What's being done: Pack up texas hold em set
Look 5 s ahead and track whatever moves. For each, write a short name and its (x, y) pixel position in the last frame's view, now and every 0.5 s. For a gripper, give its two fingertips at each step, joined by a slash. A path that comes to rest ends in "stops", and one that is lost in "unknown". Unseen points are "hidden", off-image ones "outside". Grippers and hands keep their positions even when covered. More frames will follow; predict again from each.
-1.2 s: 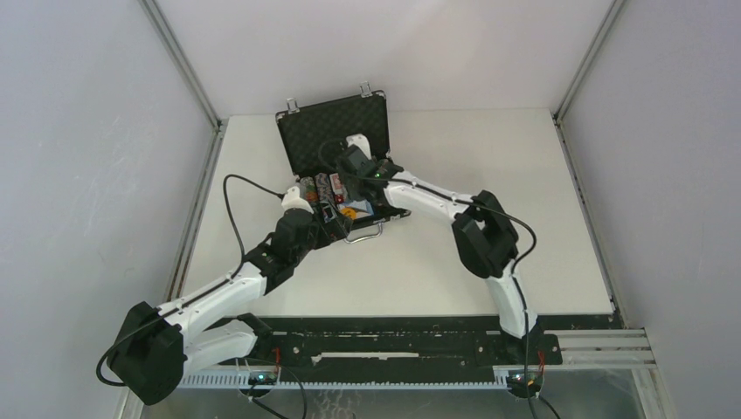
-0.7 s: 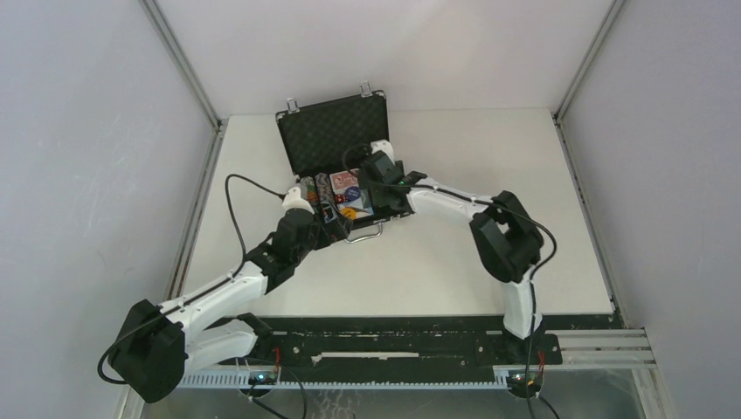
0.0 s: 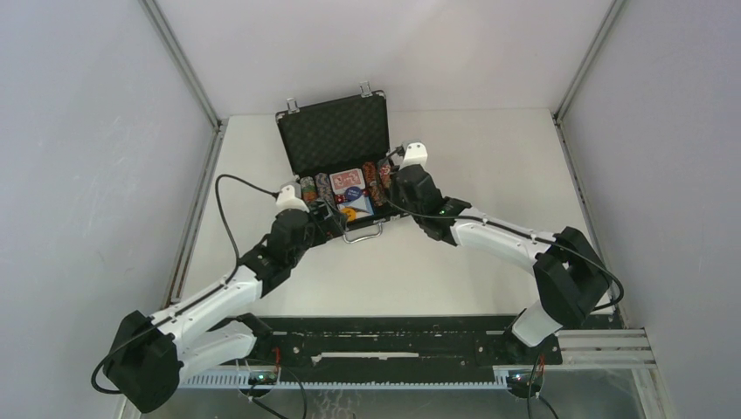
black poker set case: (343, 164) (343, 164) (343, 164) (343, 163) (348, 186) (350, 190) stops
robot's right gripper: (391, 186)/(397, 186) (371, 153)/(392, 149) (384, 127)/(400, 123) (386, 116)/(386, 116) (388, 148)/(398, 145) (364, 295)/(379, 282) (397, 193)/(397, 193) (390, 215)/(390, 215) (391, 216)/(391, 216) (393, 216)/(393, 216) (401, 214)/(401, 214)

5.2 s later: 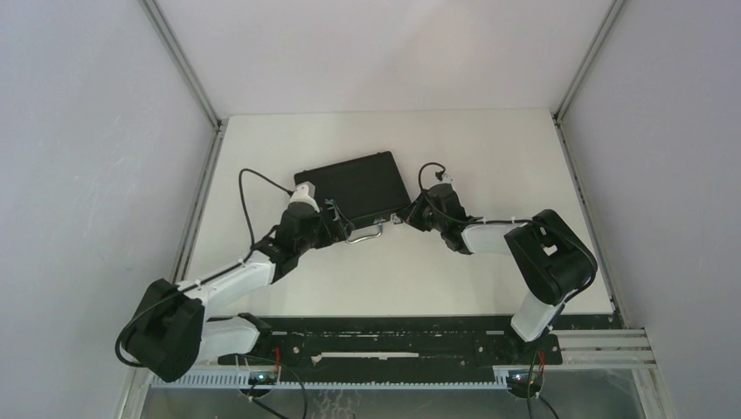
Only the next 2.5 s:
robot's left gripper: (329, 232)/(352, 225) (336, 232)/(357, 224) (331, 248)/(353, 240) (323, 234)/(349, 227) (299, 228)/(327, 219) (296, 229)/(325, 219)
robot's right gripper: (401, 214)/(401, 214) (405, 215)/(405, 215) (414, 224)/(414, 224) (408, 224)/(410, 225) (417, 217)/(442, 213) (438, 223)/(462, 221)

